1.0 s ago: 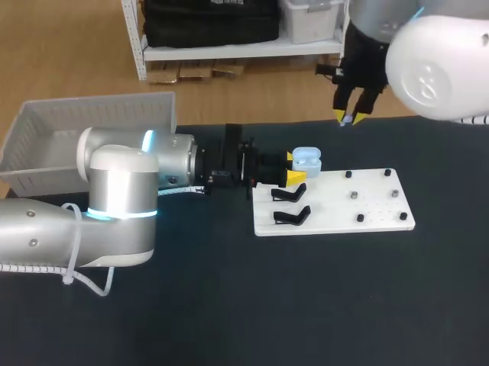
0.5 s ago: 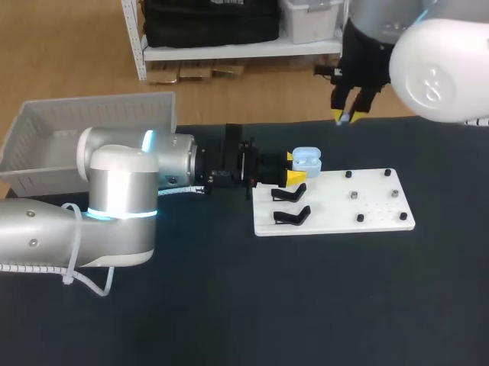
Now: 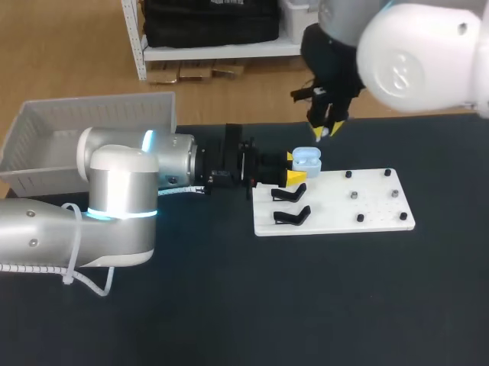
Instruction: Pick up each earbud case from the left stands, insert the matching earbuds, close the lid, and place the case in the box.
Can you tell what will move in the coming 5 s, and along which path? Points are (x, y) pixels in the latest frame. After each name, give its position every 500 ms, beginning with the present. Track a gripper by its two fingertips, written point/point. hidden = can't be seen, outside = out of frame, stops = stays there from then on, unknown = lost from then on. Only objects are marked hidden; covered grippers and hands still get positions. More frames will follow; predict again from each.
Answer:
light blue earbud: (323, 133) (308, 147) (303, 153) (303, 154) (303, 154) (304, 157) stops
robot's right gripper: (321, 135)/(329, 133) (303, 150)/(311, 147) (298, 154)/(306, 152) (299, 156)/(306, 152) (298, 155)/(306, 152) (300, 158)/(307, 155) stops

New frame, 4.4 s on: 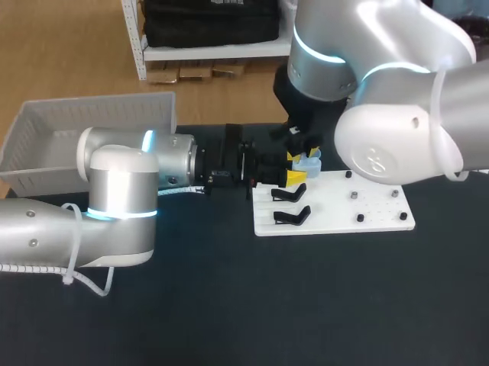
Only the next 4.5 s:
light blue earbud case: (306, 163) (306, 163) (306, 163) (306, 163) (306, 163) (306, 164) (306, 165) (288, 159) (226, 137) (159, 117)
robot's left gripper: (305, 166)/(305, 175) (305, 166)/(305, 175) (305, 166)/(305, 175) (305, 166)/(305, 175) (305, 166)/(305, 175) (305, 166)/(305, 175) (305, 166)/(305, 175) (290, 158)/(290, 167) (223, 137)/(225, 145) (145, 117)/(150, 122)
robot's right gripper: (299, 159)/(306, 155) (300, 161)/(307, 157) (290, 158)/(319, 148) (311, 135)/(357, 136) (316, 146)/(362, 145) (318, 150)/(365, 148) (318, 146)/(365, 145) (349, 123)/(396, 138) (369, 126)/(413, 145) (368, 126)/(413, 145)

